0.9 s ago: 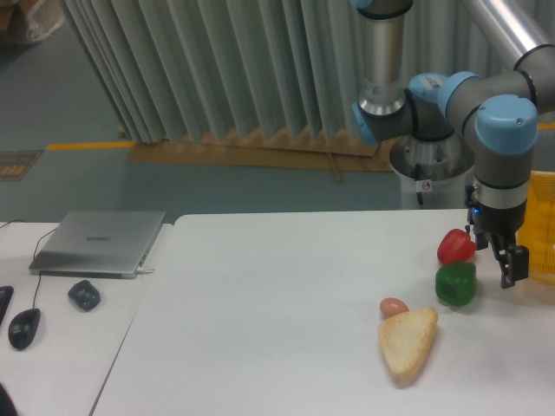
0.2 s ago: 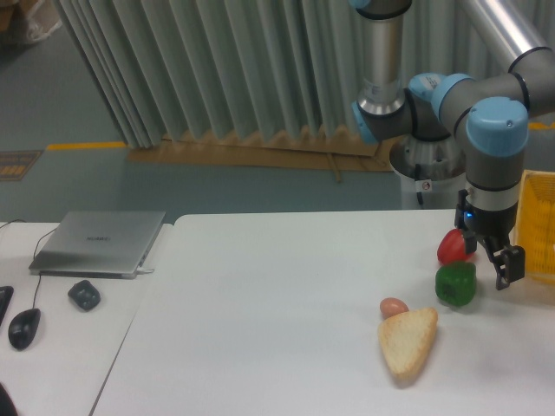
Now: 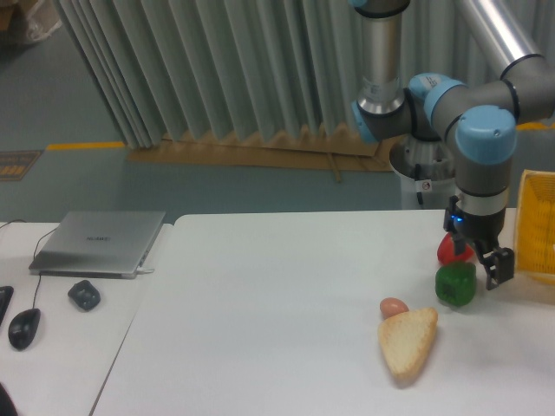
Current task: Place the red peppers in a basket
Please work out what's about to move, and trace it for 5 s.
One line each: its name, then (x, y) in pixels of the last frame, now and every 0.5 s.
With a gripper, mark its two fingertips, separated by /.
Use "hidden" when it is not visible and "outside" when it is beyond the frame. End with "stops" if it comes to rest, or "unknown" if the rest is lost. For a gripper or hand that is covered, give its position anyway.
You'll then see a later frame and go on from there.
gripper: (494, 287)/(463, 256) (476, 261)/(446, 233) (471, 251)/(440, 224) (467, 242)/(437, 217) (489, 237)/(449, 219) (472, 246)/(434, 227) (470, 254)/(434, 234) (481, 255)/(444, 235) (474, 253)/(452, 241) (469, 251)/(456, 243) (461, 249)/(453, 244)

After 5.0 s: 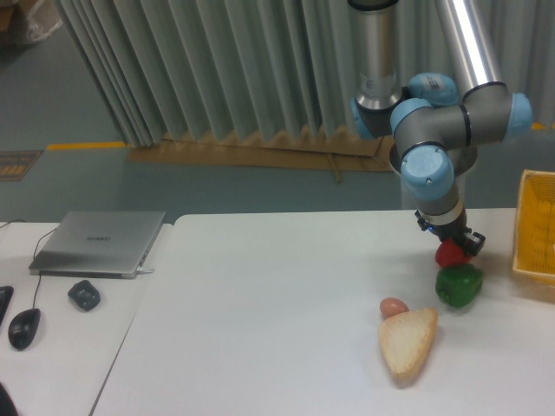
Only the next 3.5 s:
red bell pepper: (453, 251) (449, 240) (461, 224) (507, 214) (549, 223) hidden hidden (550, 257)
gripper: (461, 249)/(453, 244) (458, 239)/(452, 235) (471, 219)/(465, 215) (518, 211)/(513, 206) outside outside outside outside

